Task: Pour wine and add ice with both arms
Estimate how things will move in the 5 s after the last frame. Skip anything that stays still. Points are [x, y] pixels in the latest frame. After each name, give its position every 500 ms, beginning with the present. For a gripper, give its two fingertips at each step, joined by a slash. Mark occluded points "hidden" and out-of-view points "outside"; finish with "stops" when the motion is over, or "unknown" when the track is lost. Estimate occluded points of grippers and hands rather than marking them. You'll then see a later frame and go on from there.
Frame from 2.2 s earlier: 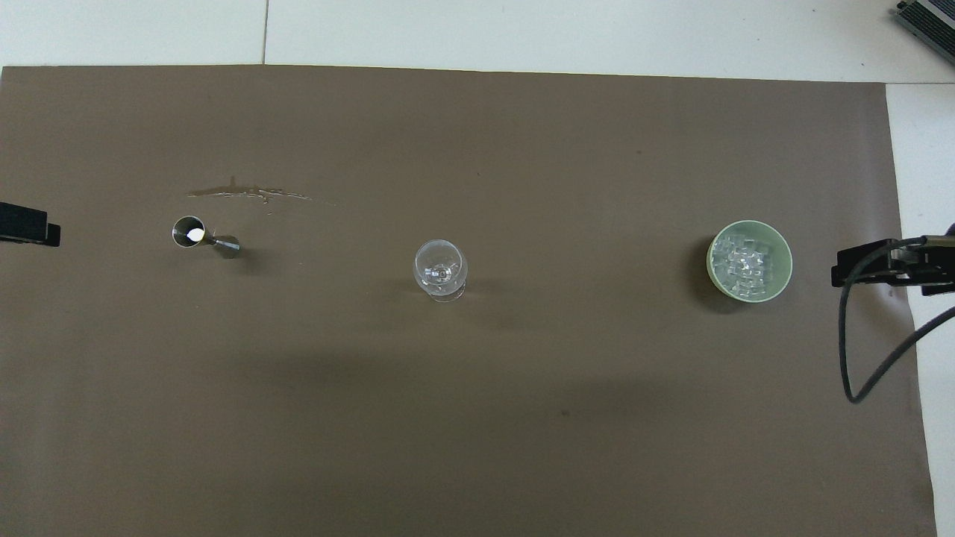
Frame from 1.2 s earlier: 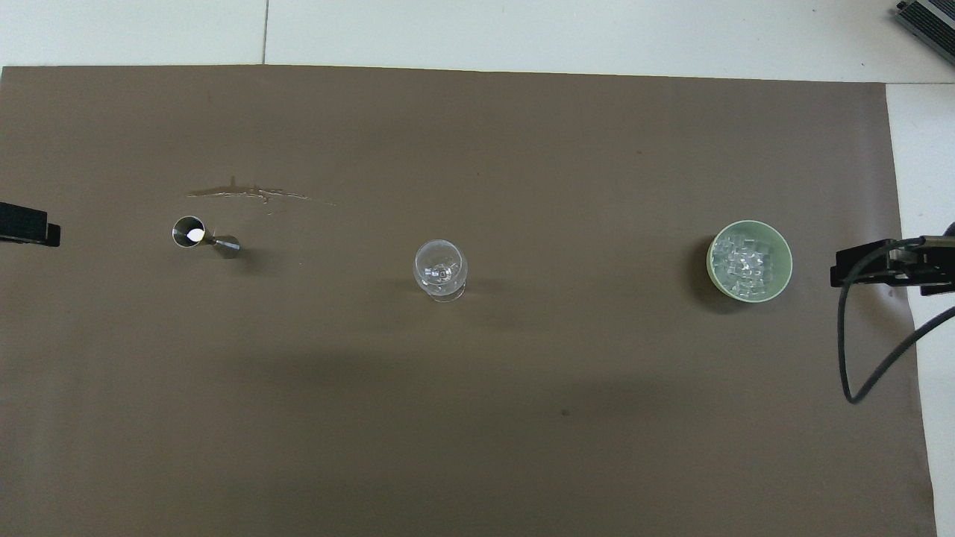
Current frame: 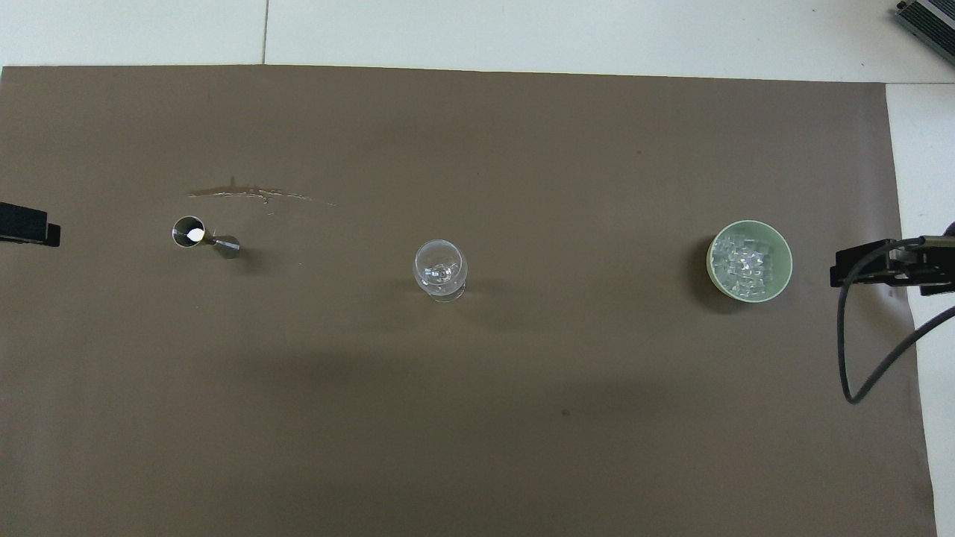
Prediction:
robot's left gripper: [49, 235]/outside [49, 235]/outside [49, 235]/outside [49, 235]/outside [49, 235]/outside [49, 235]/outside [49, 235]/outside [49, 235]/outside [49, 235]/outside [49, 235]/outside [63, 250]/outside

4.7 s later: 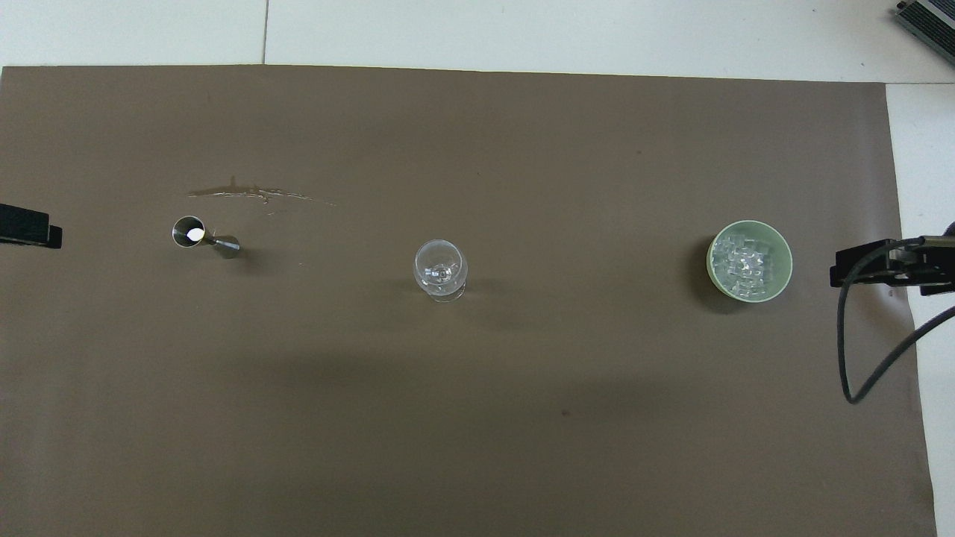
robot's left gripper: [51, 237]/outside [67, 251]/outside [77, 227]/outside [89, 170]/[22, 194] [121, 142]/[73, 185] [133, 142]/[111, 194] [154, 188]/[138, 238] [164, 218]/[158, 271] [160, 211]/[162, 264] [175, 213]/[184, 265] [190, 217]/[202, 268]

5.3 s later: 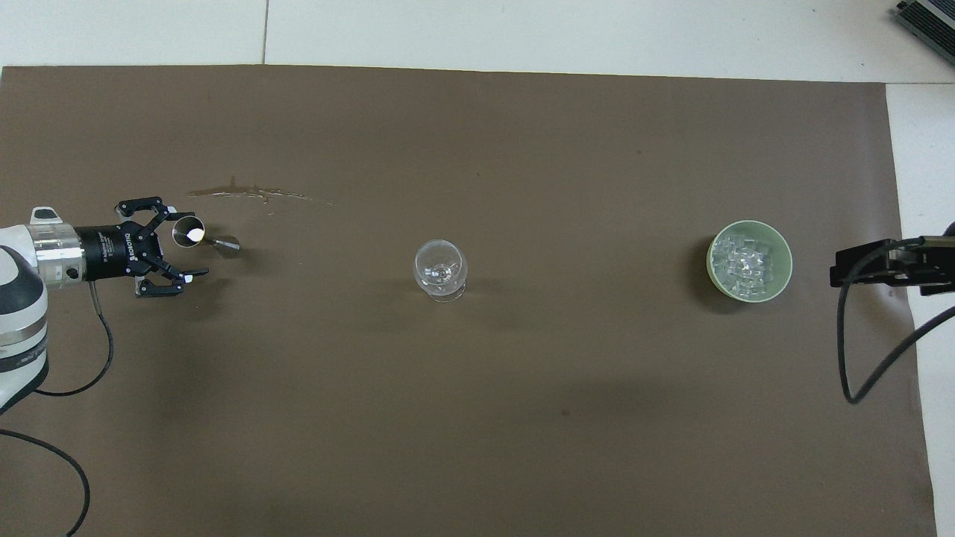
steel jigger: [204, 237] [204, 237] [204, 237] [204, 237] [204, 237] [204, 237] [204, 237] [201, 234] [195, 230] [199, 220] [244, 225]
robot's left gripper: [199, 214]/[214, 264] [204, 225]/[226, 273] [198, 227]/[228, 270] [189, 224]/[226, 262] [189, 219]/[227, 250] [194, 217]/[229, 245] [202, 220]/[225, 238] [208, 224]/[218, 231] [198, 218]/[208, 225] [202, 205]/[213, 212] [253, 210]/[264, 219]

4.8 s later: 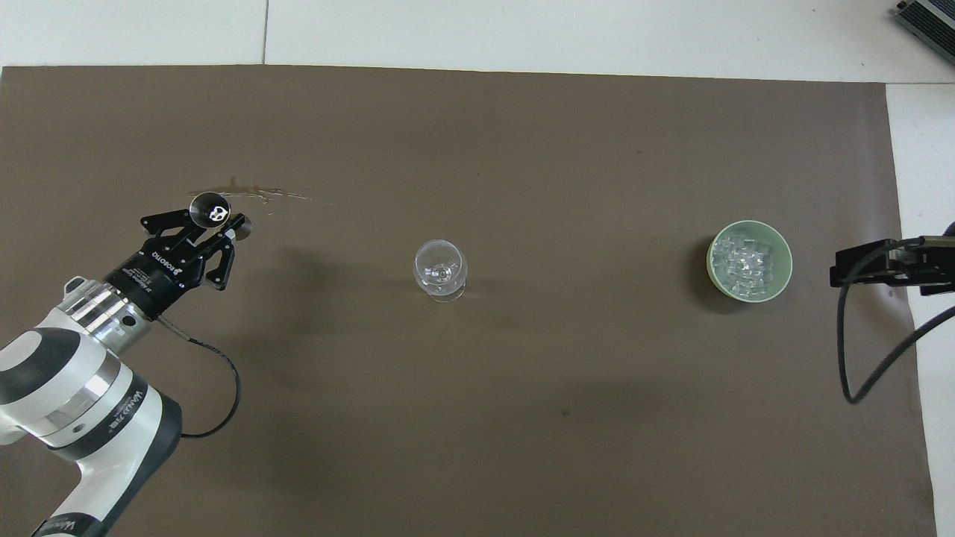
steel jigger: [219, 218] [280, 236] [324, 254] [352, 261] [366, 253] [372, 245] [378, 244] [380, 247] [380, 232] [380, 222] [379, 217]
robot's left gripper: [227, 204]/[237, 213] [289, 222]/[300, 232] [332, 247]/[343, 257] [358, 250]/[369, 260] [367, 233]/[378, 244] [370, 227]/[380, 238] [371, 222]/[380, 234] [373, 229]/[380, 241] [373, 210]/[378, 222] [374, 199]/[379, 211] [376, 194]/[378, 206]

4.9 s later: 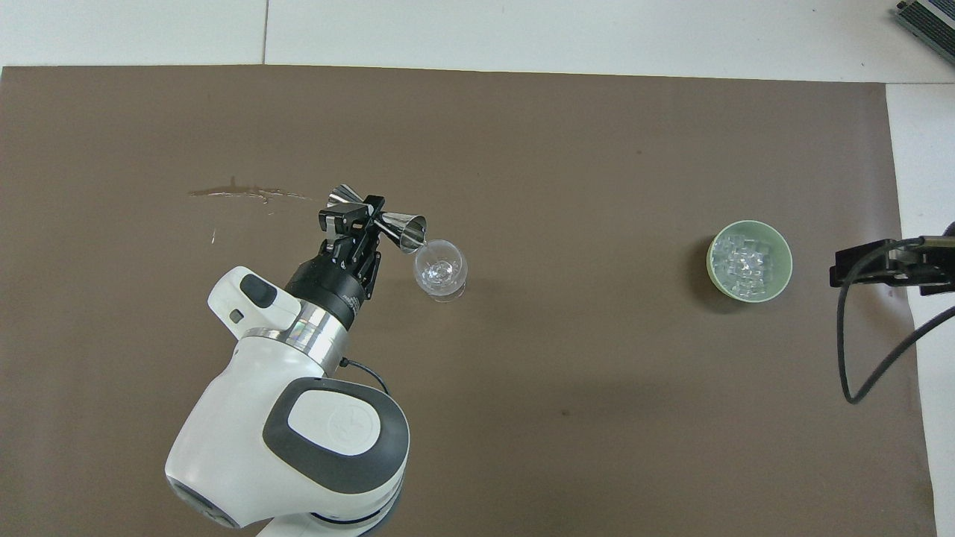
steel jigger: [379, 218] [381, 215] [393, 218] [403, 222] [402, 222] [394, 219] [388, 216] [374, 212] [344, 209] [312, 207] [263, 198]
robot's left gripper: [375, 196]/[378, 208] [379, 192]/[381, 204] [389, 190]/[388, 202] [411, 203]/[408, 213] [406, 204]/[403, 214] [397, 200]/[393, 210] [392, 198]/[388, 208] [380, 192]/[377, 203] [345, 188]/[346, 199] [309, 188]/[315, 200] [258, 180]/[269, 191]

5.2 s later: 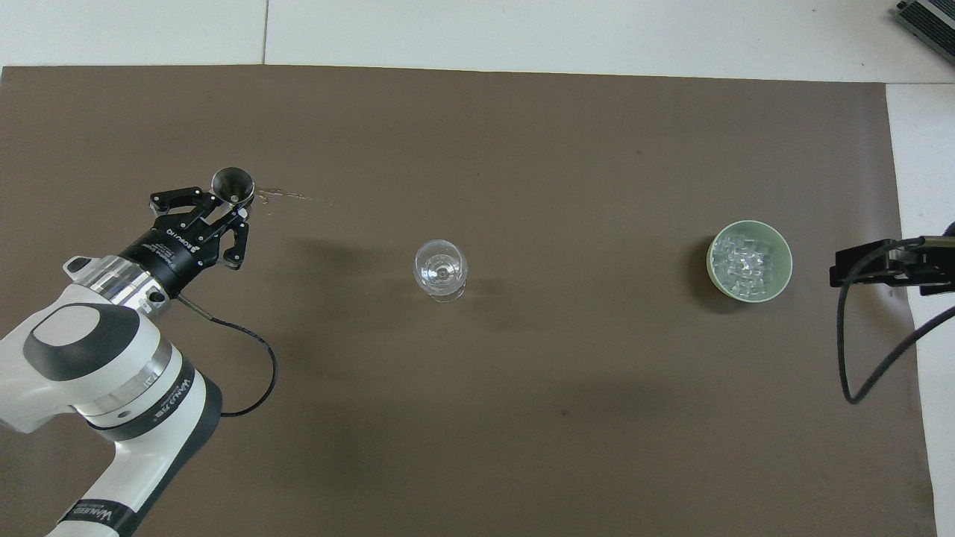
steel jigger: [234, 192] [184, 193] [154, 198] [163, 202] [170, 208] [171, 214] stops
robot's left gripper: [235, 184]/[247, 193] [190, 186]/[202, 193] [161, 189]/[172, 195] [169, 194]/[179, 199] [177, 199]/[187, 203] [171, 203]/[185, 208] [162, 207]/[191, 217] [139, 208]/[190, 222] [118, 207]/[179, 226] [104, 179]/[169, 206] [91, 146]/[160, 183]
robot's right gripper: [924, 283]/[838, 276] [924, 283]/[838, 276] [924, 284]/[838, 276] [902, 264]/[822, 261] [883, 258]/[810, 267] [850, 262]/[785, 274] [806, 253]/[749, 267] [791, 253]/[737, 267] [782, 251]/[732, 264] [770, 252]/[733, 262] [770, 260]/[739, 268]

